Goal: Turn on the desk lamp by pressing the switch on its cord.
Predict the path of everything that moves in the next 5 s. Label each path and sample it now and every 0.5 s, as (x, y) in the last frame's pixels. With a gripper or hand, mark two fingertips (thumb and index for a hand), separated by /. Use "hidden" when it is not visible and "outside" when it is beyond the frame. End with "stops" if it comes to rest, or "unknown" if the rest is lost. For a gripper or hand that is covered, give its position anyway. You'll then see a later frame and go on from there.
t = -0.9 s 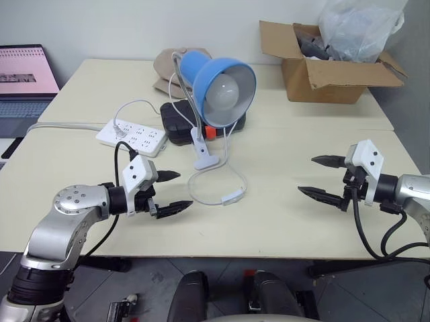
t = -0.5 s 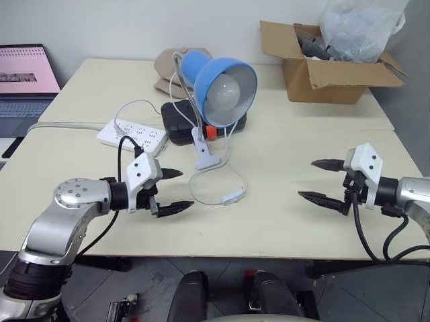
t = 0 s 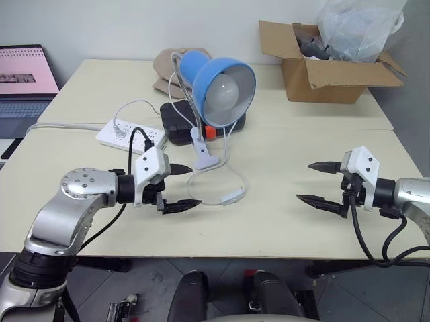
left gripper: (193, 170)/(202, 201) (213, 186)/(218, 216) (221, 188)/(226, 213) (229, 192)/(232, 209) (230, 197)/(231, 203) (223, 195)/(224, 201) stops
right gripper: (308, 166)/(296, 195) (307, 168)/(295, 197) (307, 173)/(295, 202) (307, 177)/(295, 206) (306, 177)/(294, 206) (290, 175)/(281, 206) (240, 176)/(237, 208) (229, 179)/(227, 210) (229, 186)/(227, 208) (230, 192)/(229, 204) (230, 191)/(230, 206)
human hand: outside outside outside outside outside outside outside outside (23, 106)/(36, 102) (28, 101)/(48, 99) outside

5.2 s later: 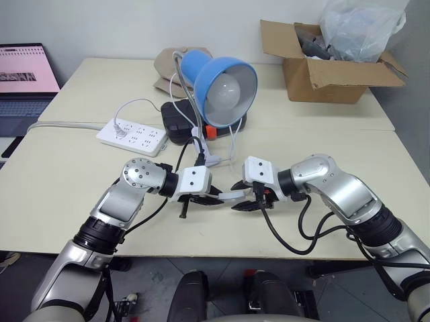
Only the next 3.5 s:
left gripper: (224, 195)/(224, 203) (224, 195)/(225, 203) (224, 195)/(225, 203) (225, 194)/(225, 202) (223, 194)/(224, 202) (223, 192)/(224, 200) (226, 184)/(227, 197) (212, 163)/(213, 188)
right gripper: (230, 189)/(230, 208) (232, 190)/(232, 207) (232, 192)/(232, 205) (232, 193)/(232, 204) (236, 180)/(237, 206) (257, 169)/(256, 204) (280, 173)/(274, 206) (284, 170)/(277, 203)

